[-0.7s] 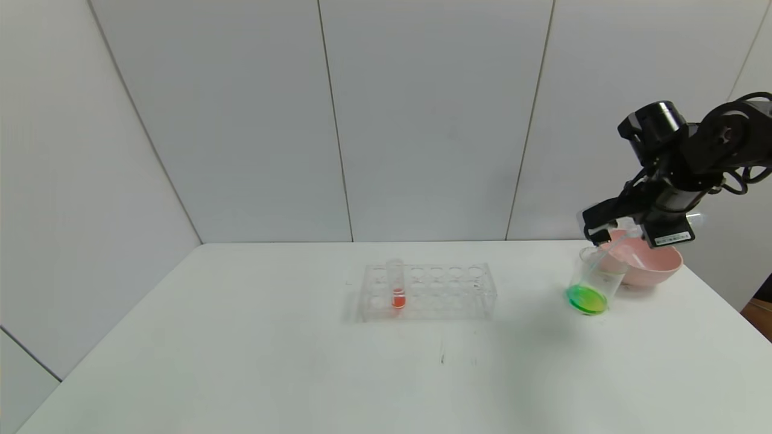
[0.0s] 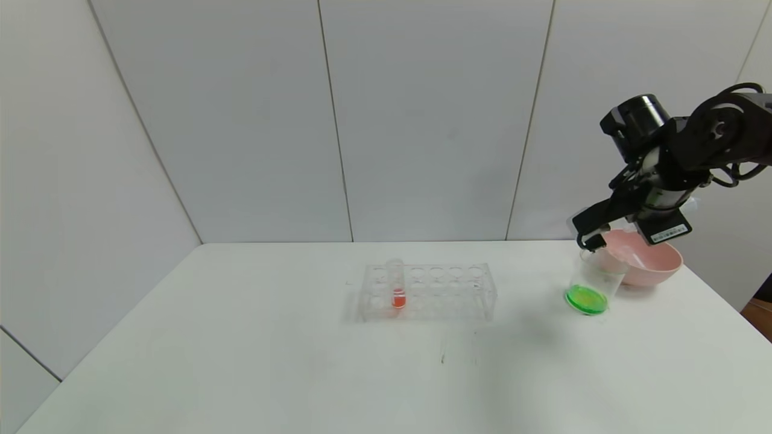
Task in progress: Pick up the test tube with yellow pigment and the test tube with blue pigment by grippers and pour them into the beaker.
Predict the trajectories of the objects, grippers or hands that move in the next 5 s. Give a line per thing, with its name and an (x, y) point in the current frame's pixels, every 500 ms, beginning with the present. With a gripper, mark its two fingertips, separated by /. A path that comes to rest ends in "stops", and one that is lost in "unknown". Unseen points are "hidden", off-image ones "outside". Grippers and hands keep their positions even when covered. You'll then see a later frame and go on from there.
clear empty test tube: (659, 212) (637, 197) (615, 182) (611, 177) (642, 190) (664, 204) (659, 225) (644, 245) (637, 250) stops
robot's right gripper: (640, 227)/(632, 214) (595, 225)/(595, 212) (580, 155)/(590, 150) (609, 155)/(621, 152) (648, 173)/(662, 171) (674, 178)/(688, 178) (662, 206)/(674, 207) (643, 220)/(667, 222) (615, 207)/(651, 207) (589, 181)/(632, 179) (670, 147)/(728, 147)

